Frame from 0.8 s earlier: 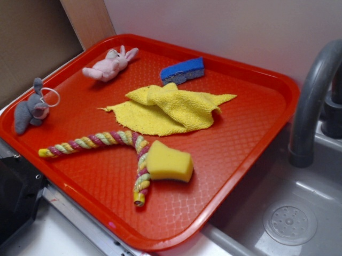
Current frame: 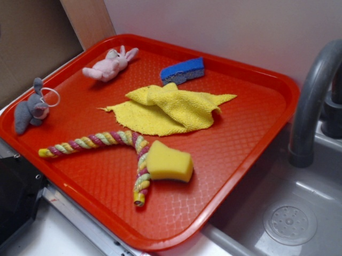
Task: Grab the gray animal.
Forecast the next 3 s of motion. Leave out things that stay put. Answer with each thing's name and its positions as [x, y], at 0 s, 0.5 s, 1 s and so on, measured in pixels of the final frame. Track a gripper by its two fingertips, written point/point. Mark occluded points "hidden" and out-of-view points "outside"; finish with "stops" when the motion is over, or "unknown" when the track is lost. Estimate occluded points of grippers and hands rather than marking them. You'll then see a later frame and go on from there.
gray plush animal: [30, 109] [30, 109] [28, 111] [23, 114] [22, 107] [22, 97] [22, 91]
robot's right gripper: outside [34, 58]/[30, 81] [43, 79]/[40, 102] [42, 96]/[36, 119] [33, 101]/[30, 121] [33, 102]/[30, 121] [43, 56]/[48, 72]

